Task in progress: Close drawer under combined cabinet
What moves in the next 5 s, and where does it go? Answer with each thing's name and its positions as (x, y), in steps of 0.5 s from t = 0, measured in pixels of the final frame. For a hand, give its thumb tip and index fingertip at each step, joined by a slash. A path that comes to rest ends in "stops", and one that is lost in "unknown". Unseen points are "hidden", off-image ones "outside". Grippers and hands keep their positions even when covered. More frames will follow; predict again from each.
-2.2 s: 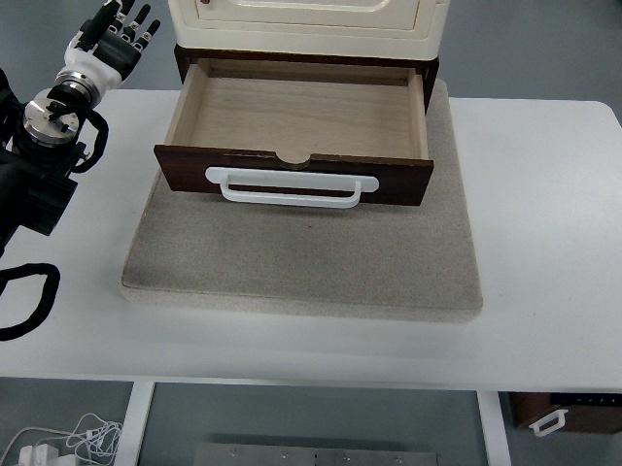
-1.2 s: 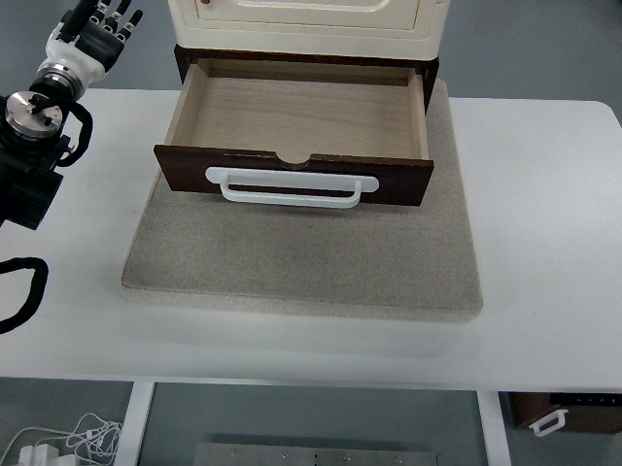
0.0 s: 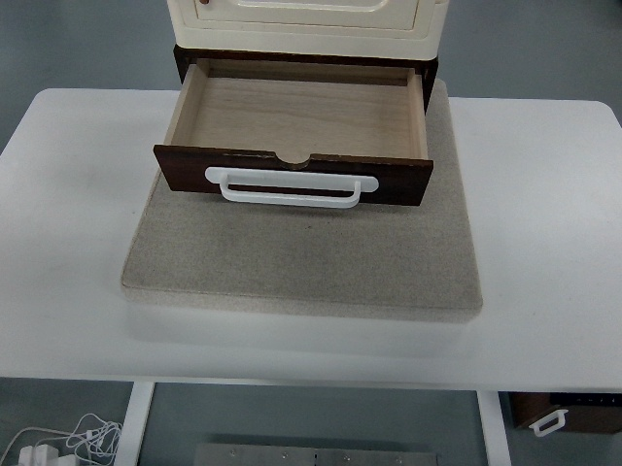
dark wooden drawer with white handle: (296, 135) (296, 135) (296, 135) (296, 135) (296, 135) (296, 135) (296, 135) (298, 132) (298, 126) (298, 119) (299, 114)
black and white robot hand: outside outside outside outside (366, 326)/(448, 257) (308, 347)/(385, 294) (287, 326)/(359, 279) (276, 306)/(343, 261) (271, 288)/(334, 243) (264, 264)/(321, 218) (258, 240)/(310, 193)

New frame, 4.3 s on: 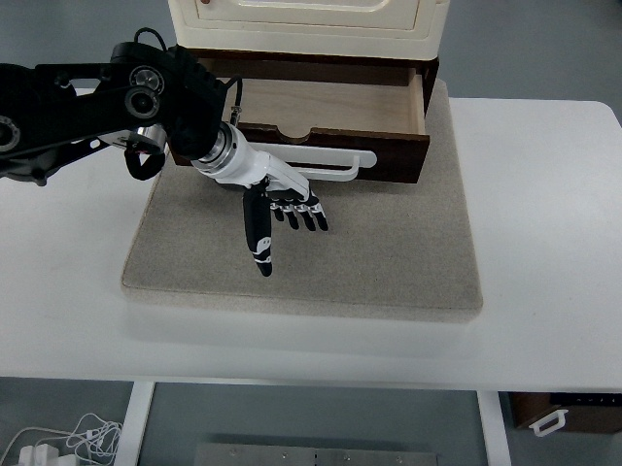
dark wooden drawer with white handle: (297, 121) (299, 116) (300, 111) stops
black and white robot hand: (266, 275)/(326, 229) (261, 250)/(315, 204) (255, 226)/(304, 179) (264, 213)/(308, 165) (277, 207)/(319, 159) (281, 197)/(318, 149) (279, 185)/(313, 137) (287, 175)/(321, 122) (348, 158)/(394, 100) outside outside

